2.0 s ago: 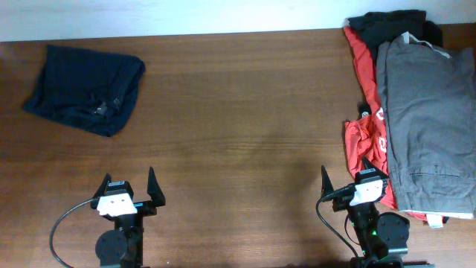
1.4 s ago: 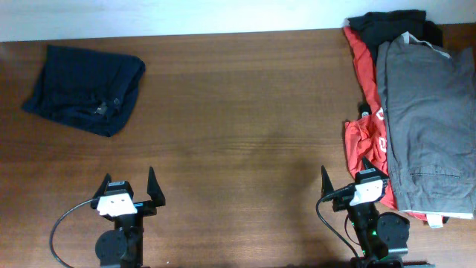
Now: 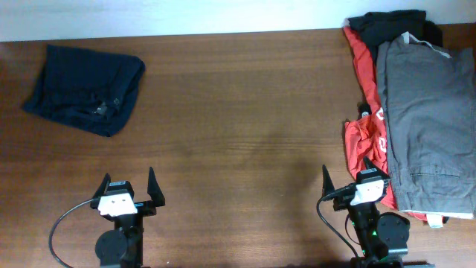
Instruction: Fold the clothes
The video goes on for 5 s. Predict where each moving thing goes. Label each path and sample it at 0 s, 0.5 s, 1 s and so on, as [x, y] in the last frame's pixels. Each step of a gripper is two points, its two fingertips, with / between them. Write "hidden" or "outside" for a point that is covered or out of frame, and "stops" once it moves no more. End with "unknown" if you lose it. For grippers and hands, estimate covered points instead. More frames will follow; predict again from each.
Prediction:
robot's left gripper: [110, 176]/[149, 169] [115, 163]/[158, 165] [113, 139]/[157, 143] [126, 105]/[165, 104] [143, 101]/[176, 101] [155, 96]/[188, 98] [162, 97]/[195, 100] stops
robot's right gripper: [325, 165]/[364, 157] [337, 154]/[382, 146] [353, 134]/[404, 124] [339, 81]/[384, 72] [372, 73]/[407, 85] [445, 125]/[462, 156] [459, 145]/[469, 169] [471, 144]/outside [474, 150]/outside [474, 160]/outside [472, 156]/[472, 156]

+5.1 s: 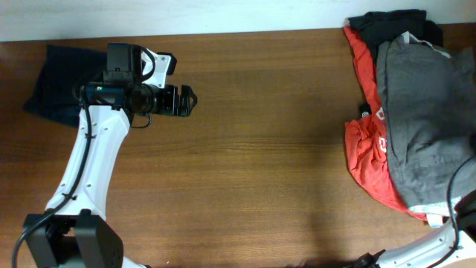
grey shorts: [430, 124] [412, 108] [337, 106] [284, 117] [266, 129] [247, 141] [247, 141] [247, 141] [247, 141] [251, 134] [257, 122]
robot's left gripper: [162, 97]/[195, 100] [156, 83]/[191, 88] [103, 86]/[142, 84] [95, 86]/[135, 82] [89, 86]/[130, 82] [130, 76]/[166, 78] [169, 89]/[200, 94] [189, 98]/[190, 99] [198, 119]/[198, 119] [210, 138]/[210, 138] [247, 146]/[247, 146]
robot's right gripper: [471, 143]/[471, 143] [370, 56]/[370, 56] [218, 85]/[218, 85] [182, 139]/[182, 139] [163, 169]/[179, 159] [260, 84]/[284, 82] [316, 97]/[341, 102] [310, 142]/[310, 142] [304, 148]/[305, 148] [315, 116]/[316, 116] [313, 94]/[314, 94]

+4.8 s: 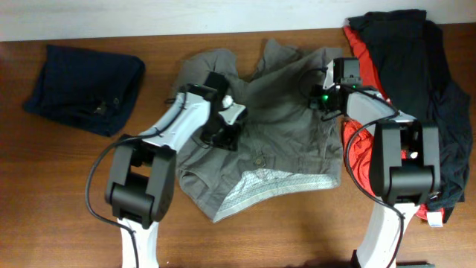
robot's left gripper: [236, 148]/[236, 148] [259, 142]/[259, 142] [232, 87]/[237, 89] [187, 76]/[202, 79] [179, 81]/[195, 84] [179, 82]/[195, 85] [176, 82]/[194, 85] [165, 81]/[183, 83] [164, 78]/[182, 80] [182, 74]/[199, 79] [202, 92]/[202, 92]
robot's right gripper: [313, 101]/[314, 101] [314, 86]/[315, 86] [309, 83]/[328, 89] [290, 119]/[308, 120] [266, 153]/[280, 150] [271, 156]/[272, 155] [287, 165]/[288, 165] [296, 194]/[298, 194] [277, 168]/[297, 165] [284, 134]/[309, 132] [283, 125]/[309, 124]

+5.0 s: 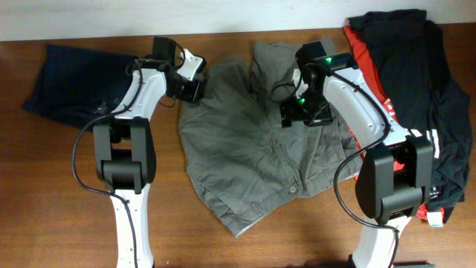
grey shorts: [258, 132] [258, 134] [258, 136] [257, 135] [256, 133] [252, 127] [248, 121] stops
robot's left gripper: [202, 92]/[202, 92] [159, 118]/[159, 118] [148, 118]/[148, 118] [154, 97]/[157, 97] [165, 88]/[172, 88] [171, 94]/[177, 94] [171, 94]/[177, 95] stops
robot's right gripper: [283, 125]/[309, 124] [280, 116]/[306, 115] [292, 125]/[293, 125] [294, 134]/[294, 134] [298, 94]/[298, 94] [272, 77]/[272, 77] [271, 77]/[278, 76] [340, 88]/[354, 95] [346, 110]/[365, 122] [339, 113]/[353, 123] [338, 107]/[339, 108]

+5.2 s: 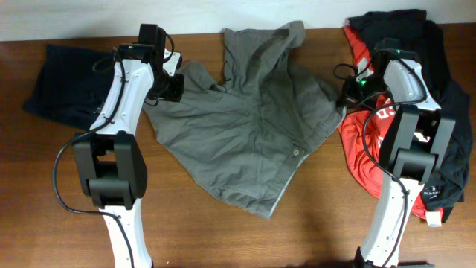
grey shorts: [248, 119] [265, 112] [284, 105] [287, 107] [287, 107] [284, 110] [278, 113] stops
robot's left gripper: [168, 95]/[180, 96] [168, 93]/[180, 94] [173, 90]/[185, 91] [205, 92]/[215, 95] [208, 106]/[219, 109] [195, 132]/[205, 133] [178, 159]/[189, 160] [186, 151]/[198, 154] [201, 46]/[230, 52] [227, 48]/[251, 55] [232, 60]/[252, 66]
robot's right gripper: [339, 105]/[339, 105] [347, 64]/[347, 64] [373, 28]/[380, 31] [370, 35]/[399, 47] [351, 41]/[380, 51] [340, 46]/[370, 55] [337, 52]/[367, 61] [337, 52]/[367, 61] [318, 54]/[348, 60] [319, 58]/[348, 63] [319, 58]/[348, 63]

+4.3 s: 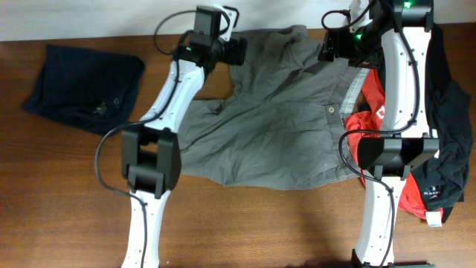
grey shorts: [278, 113] [276, 114] [275, 114] [273, 115] [245, 123] [242, 122] [239, 120] [238, 120] [238, 120] [238, 120] [243, 116]
robot's left gripper: [220, 37]/[246, 44] [231, 55]/[252, 61] [238, 62]/[243, 64] [223, 74]/[223, 74] [189, 92]/[191, 92] [181, 117]/[191, 118] [168, 73]/[174, 72] [173, 45]/[179, 44] [183, 53]/[188, 52] [185, 58]/[190, 58] [185, 60]/[187, 60]
robot's right gripper: [319, 58]/[348, 63] [319, 58]/[348, 63] [319, 58]/[348, 63] [319, 58]/[348, 63] [318, 58]/[348, 63] [301, 68]/[330, 72] [300, 47]/[322, 49] [298, 56]/[319, 58] [302, 50]/[323, 53] [305, 57]/[314, 58] [324, 51]/[324, 51]

